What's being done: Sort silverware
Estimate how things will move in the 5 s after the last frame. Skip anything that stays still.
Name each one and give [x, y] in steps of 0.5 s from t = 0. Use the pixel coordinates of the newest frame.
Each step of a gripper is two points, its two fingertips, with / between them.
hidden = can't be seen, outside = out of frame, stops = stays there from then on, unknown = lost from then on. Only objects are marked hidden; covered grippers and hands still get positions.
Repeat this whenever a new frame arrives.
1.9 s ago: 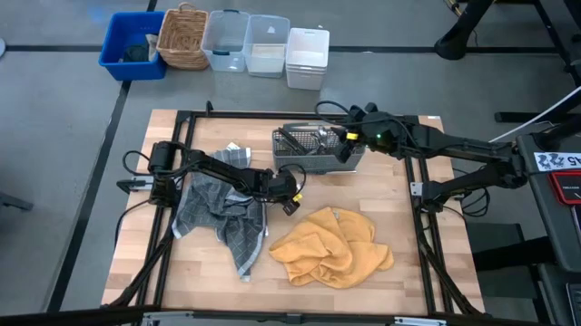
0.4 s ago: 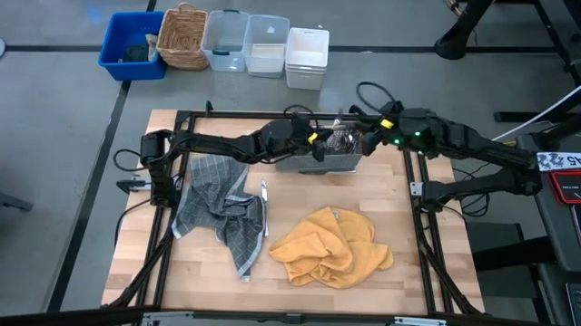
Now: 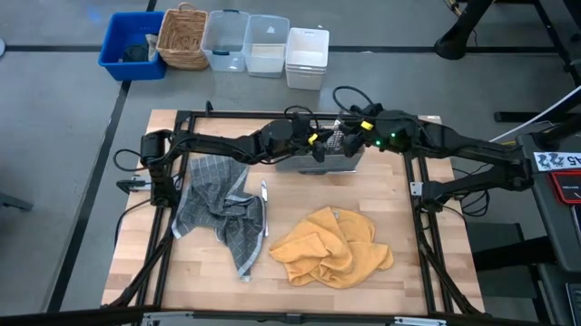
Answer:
silver fork: [334, 134] [332, 140] [332, 140] [335, 141] [338, 141] [342, 141] [345, 141] [346, 143] [345, 146] stops
robot's left gripper: [332, 131]/[333, 131] [334, 138]/[335, 138] [336, 142]/[336, 142] [336, 142]/[336, 142] [333, 138]/[336, 142] [333, 137]/[337, 142] [331, 139]/[335, 144] stops
robot's right gripper: [340, 127]/[345, 123] [341, 123]/[346, 120] [341, 123]/[346, 120] [343, 122]/[343, 122] [345, 120]/[345, 120] [367, 109]/[367, 109] [369, 113]/[370, 113] [365, 109]/[365, 109] [359, 120]/[359, 120] [356, 127]/[357, 126] [356, 127]/[357, 125]

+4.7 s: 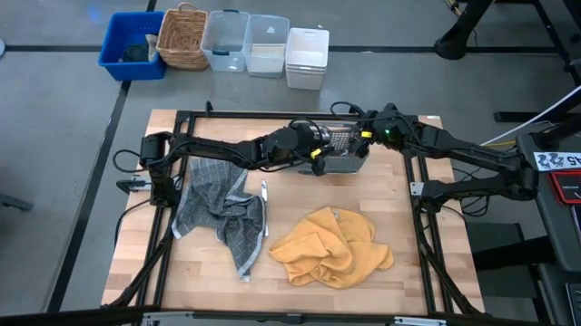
robot's right gripper: [356, 126]/[357, 125] [355, 130]/[358, 126] [354, 131]/[360, 125] [348, 121]/[353, 117] [342, 125]/[347, 121] [342, 118]/[343, 117] [347, 113]/[347, 113] [362, 106]/[362, 106] [357, 110]/[357, 110] [351, 120]/[352, 120] [352, 123]/[357, 118]

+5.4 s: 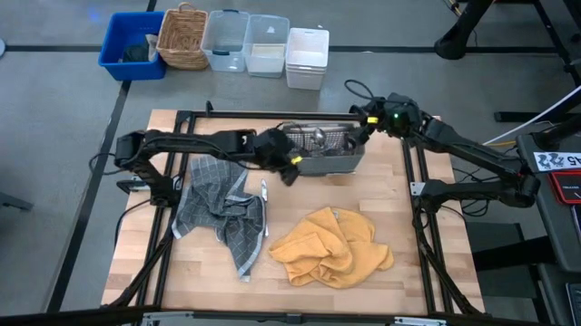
silver table knife: [265, 208] [265, 208] [265, 208] [265, 208] [265, 208] [265, 208] [265, 208] [265, 208] [264, 208] [274, 206] [296, 194]
robot's left gripper: [297, 167]/[301, 172] [279, 192]/[283, 196] [271, 203]/[276, 207] [266, 206]/[271, 211] [244, 203]/[249, 208] [254, 213]/[260, 217] [262, 208]/[269, 210] [262, 209]/[269, 211] [264, 209]/[266, 210] [272, 208]/[273, 208] [304, 205]/[305, 205]

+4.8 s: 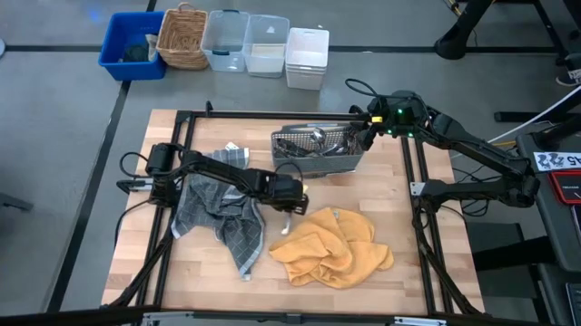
silver table knife: [290, 203] [305, 182] [319, 160] [320, 133] [312, 132] [310, 143] [311, 150] [311, 152] [310, 151] [310, 149] [310, 146]
robot's left gripper: [292, 207]/[293, 208] [319, 201]/[320, 202] [332, 183]/[332, 183] [321, 131]/[321, 132] [313, 125]/[314, 126] [317, 141]/[318, 142] [315, 147]/[317, 154] [314, 138]/[317, 145] [303, 156]/[306, 162] [300, 182]/[301, 188] [299, 172]/[301, 178]
robot's right gripper: [351, 123]/[356, 117] [351, 123]/[356, 117] [351, 123]/[356, 116] [351, 123]/[356, 117] [352, 122]/[357, 116] [352, 121]/[358, 115] [353, 120]/[358, 114] [351, 122]/[356, 116] [346, 163]/[346, 157] [345, 179]/[346, 172] [345, 170]/[348, 163]

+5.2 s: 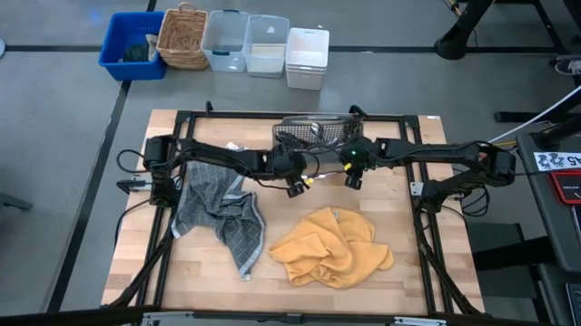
robot's left gripper: [299, 167]/[302, 173] [302, 166]/[304, 173] [297, 165]/[300, 172] [274, 181]/[277, 188] [274, 184]/[276, 192] stops
robot's right gripper: [344, 169]/[347, 162] [352, 171]/[354, 164] [341, 184]/[341, 176] [330, 181]/[331, 172] [335, 180]/[337, 172] [338, 174]/[341, 167] [339, 177]/[341, 169] [339, 184]/[340, 176] [332, 197]/[333, 190] [322, 183]/[323, 175] [321, 184]/[322, 177]

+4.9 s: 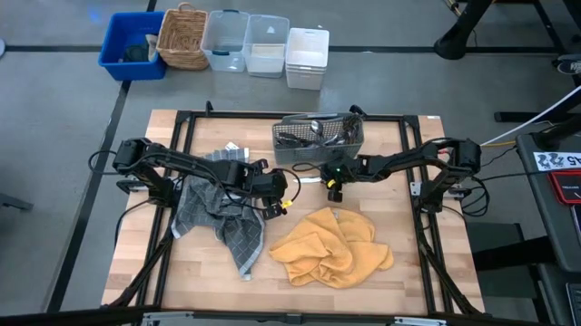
silver table knife: [321, 179] [323, 182] [321, 185] [317, 188] [308, 190] [295, 181] [280, 167] [280, 140] [282, 124] stops
robot's left gripper: [278, 187]/[280, 194] [278, 187]/[280, 194] [277, 187]/[280, 194] [269, 186]/[271, 193] [265, 185]/[268, 192] [246, 177]/[251, 183] [242, 172]/[246, 178] [242, 168]/[246, 174] [241, 163]/[246, 169] [241, 139]/[248, 141] [245, 122]/[252, 122]
robot's right gripper: [322, 182]/[323, 174] [324, 189]/[325, 186] [320, 189]/[320, 187] [316, 191]/[316, 189] [311, 194]/[311, 192] [295, 183]/[296, 181] [282, 170]/[282, 168] [279, 138]/[279, 136] [284, 123]/[284, 121] [282, 128]/[282, 126] [282, 128]/[282, 126]

